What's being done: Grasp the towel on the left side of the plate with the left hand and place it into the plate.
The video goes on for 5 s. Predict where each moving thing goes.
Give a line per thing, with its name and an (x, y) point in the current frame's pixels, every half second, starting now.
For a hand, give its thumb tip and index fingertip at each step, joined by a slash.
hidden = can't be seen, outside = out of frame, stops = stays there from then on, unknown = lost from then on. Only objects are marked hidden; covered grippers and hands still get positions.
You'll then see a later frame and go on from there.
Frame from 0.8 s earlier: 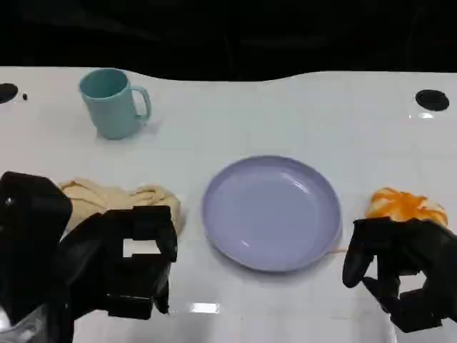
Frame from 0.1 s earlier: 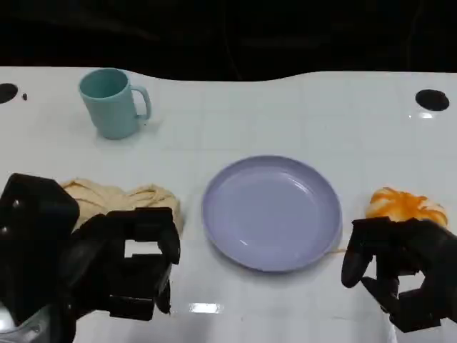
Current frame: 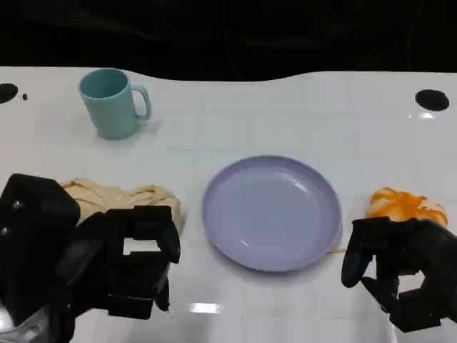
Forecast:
rolled beige towel: (117, 208) (117, 208) (117, 208) (117, 208) (118, 205) (123, 192) (128, 178) (147, 167) (222, 165) (246, 182) (269, 198)
left black robot hand: (165, 309)/(176, 261) (172, 253)/(189, 226) (123, 226)/(165, 172) (125, 226)/(158, 171) (128, 224)/(152, 168) (134, 213)/(154, 158) (139, 203)/(156, 149) (158, 195)/(173, 142) (229, 196)/(250, 144) (246, 206)/(275, 149) (262, 216)/(301, 155)
right black robot hand: (363, 279)/(348, 284) (358, 277)/(344, 283) (357, 275)/(342, 281) (355, 278)/(340, 283) (353, 279)/(338, 285) (353, 279)/(338, 285) (353, 279)/(338, 285) (353, 279)/(338, 285) (352, 281)/(336, 287) (350, 282)/(334, 288) (348, 284)/(331, 290)

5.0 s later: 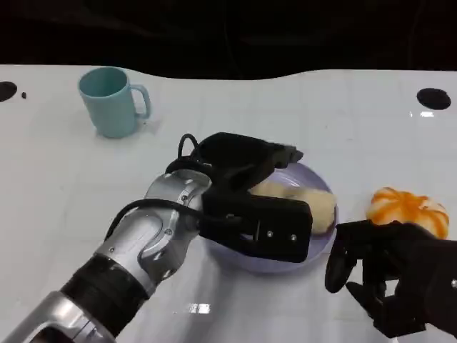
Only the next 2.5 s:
left black robot hand: (262, 216)/(301, 155) (241, 199)/(283, 148) (217, 223)/(256, 175) (192, 273)/(223, 224) (166, 324)/(190, 274) (160, 321)/(173, 267)
right black robot hand: (348, 284)/(331, 290) (350, 281)/(334, 287) (351, 279)/(336, 285) (352, 278)/(337, 285) (353, 277)/(338, 284) (359, 277)/(344, 283)

